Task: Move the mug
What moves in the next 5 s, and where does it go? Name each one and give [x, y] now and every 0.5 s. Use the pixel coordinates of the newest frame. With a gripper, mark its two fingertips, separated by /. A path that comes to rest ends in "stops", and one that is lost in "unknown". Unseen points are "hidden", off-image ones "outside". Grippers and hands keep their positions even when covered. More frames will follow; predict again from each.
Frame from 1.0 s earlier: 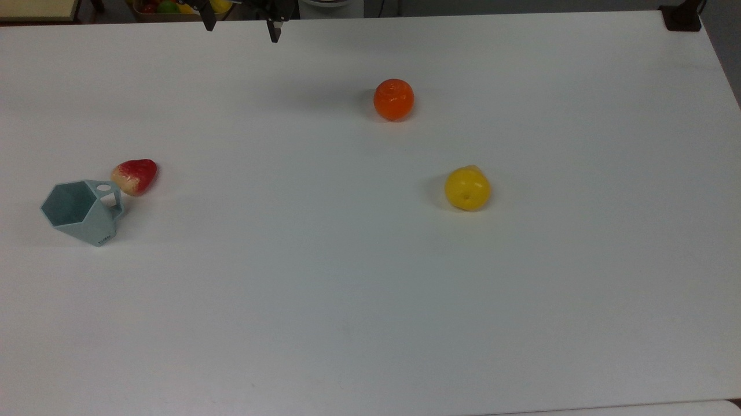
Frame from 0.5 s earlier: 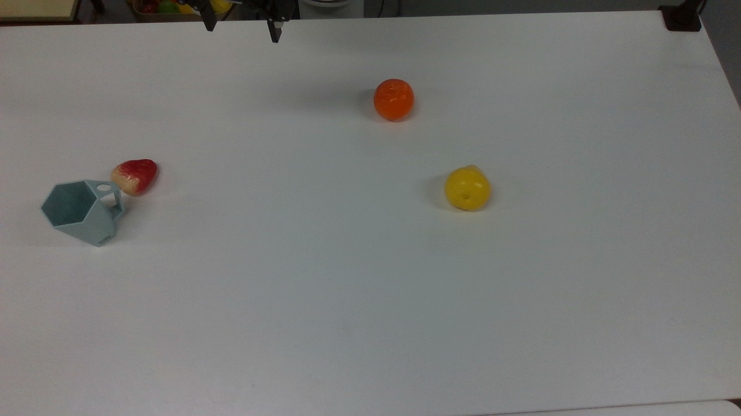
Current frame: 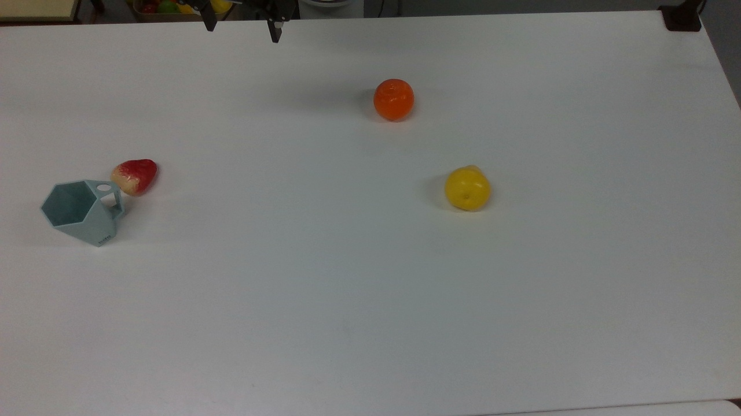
gripper: [215, 30]/[272, 39] [202, 26]/[258, 35] [199, 23]/[256, 32] [199, 13]/[256, 21] [174, 20]/[228, 31] [149, 74]/[191, 94] [151, 112]/[181, 137] [130, 149]/[155, 178] [100, 160]/[118, 188] [99, 180]/[116, 206] [99, 187]/[115, 210]

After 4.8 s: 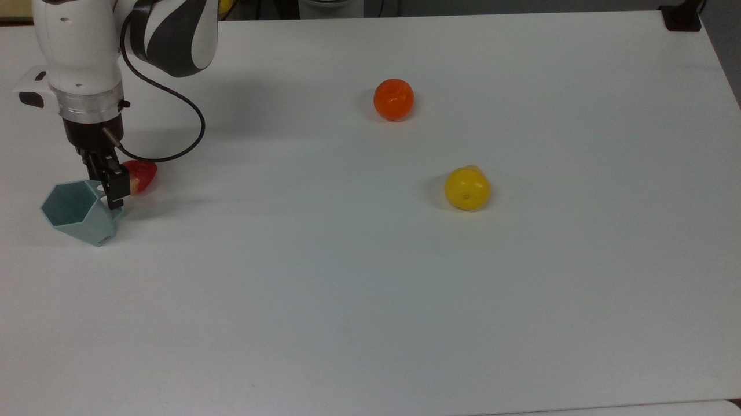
light blue hexagonal mug: [83, 211] [83, 211] [83, 211] [83, 211] [82, 211] [77, 212] [111, 196] [229, 136] [279, 126] [287, 134] [284, 138]
gripper: [100, 186]/[116, 210] [100, 188]/[115, 209] [103, 191]/[118, 211] [109, 196]/[120, 212] [111, 200]/[118, 209] [109, 200]/[116, 209] [132, 184]/[142, 192] [254, 114]/[268, 119] [295, 111]/[308, 116] [299, 124]/[312, 129] [283, 119]/[320, 134]

